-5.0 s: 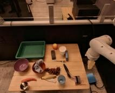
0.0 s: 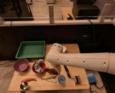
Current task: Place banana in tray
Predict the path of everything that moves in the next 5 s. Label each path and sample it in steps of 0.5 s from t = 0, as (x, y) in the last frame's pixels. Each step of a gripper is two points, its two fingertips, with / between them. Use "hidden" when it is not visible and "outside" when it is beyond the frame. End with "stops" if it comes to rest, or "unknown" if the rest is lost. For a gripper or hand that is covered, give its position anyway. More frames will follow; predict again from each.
robot's right gripper: (59, 71)/(51, 60) (55, 72)/(47, 61) (52, 73)/(44, 63) (50, 74)/(42, 64) (49, 76)/(41, 66) (49, 77)/(40, 67) (49, 78)/(41, 68) (51, 81)/(44, 69) (51, 83)/(44, 72) (50, 83)/(43, 73) (52, 83)/(45, 72)

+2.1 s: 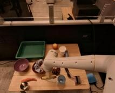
partly peeled banana: (49, 78) (49, 78) (49, 78) (49, 78) (49, 78) (49, 78) (49, 78) (48, 77) (47, 75) (46, 74) (45, 72)
robot's right gripper: (49, 76)/(40, 66) (48, 77)/(40, 67) (49, 79)/(41, 68) (51, 81)/(44, 70) (51, 83)/(43, 72) (50, 83)/(43, 73) (52, 83)/(45, 73) (50, 80)/(47, 75) (49, 76)/(48, 75) (48, 73)/(48, 72) (47, 71)/(46, 70)

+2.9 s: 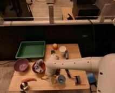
partly peeled banana: (49, 79) (48, 77) (47, 75) (46, 74) (46, 72) (45, 71) (44, 69) (43, 68) (42, 66) (42, 65) (41, 63)
robot's right gripper: (52, 83)/(45, 72) (50, 81)/(46, 75) (49, 77)/(49, 76) (48, 74)/(48, 73) (48, 72)/(47, 70) (47, 69)/(45, 67) (45, 66)/(44, 65) (43, 64)/(43, 63) (42, 63)/(41, 62) (41, 62)/(40, 61) (40, 60)/(39, 59)

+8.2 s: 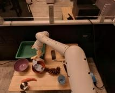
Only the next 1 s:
robot's right gripper: (37, 56)/(31, 48) (37, 56)/(32, 49) (36, 54)/(35, 52)

